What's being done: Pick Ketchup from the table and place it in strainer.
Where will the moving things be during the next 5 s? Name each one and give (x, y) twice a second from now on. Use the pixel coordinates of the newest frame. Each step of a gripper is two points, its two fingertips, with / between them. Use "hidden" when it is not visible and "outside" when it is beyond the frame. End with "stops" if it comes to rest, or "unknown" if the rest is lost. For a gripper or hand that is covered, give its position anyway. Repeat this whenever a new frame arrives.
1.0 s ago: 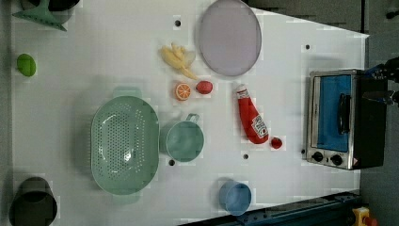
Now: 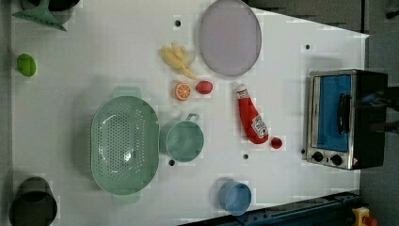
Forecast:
red ketchup bottle: (251, 117) (251, 117) (251, 117) (251, 116) (251, 113) (265, 105) (323, 95) (298, 90) (203, 122) (129, 147) (120, 150)
robot gripper: (354, 104)/(370, 127) (296, 121)/(306, 125) (271, 120)/(275, 120) (252, 127)/(256, 126) (239, 130)/(243, 128) (251, 122)/(256, 121) (302, 115)/(307, 116) (272, 113)/(277, 116) (186, 145)/(191, 147) (125, 169)/(128, 167) (188, 145)/(194, 146)

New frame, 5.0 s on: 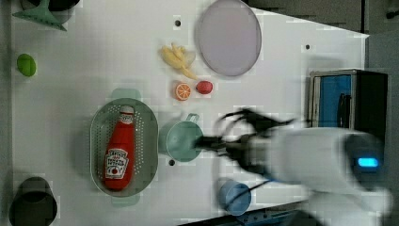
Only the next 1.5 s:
robot gripper: (195, 143)/(200, 144) (329, 92)/(346, 122) (369, 103)/(379, 135) (362, 109)/(375, 140)

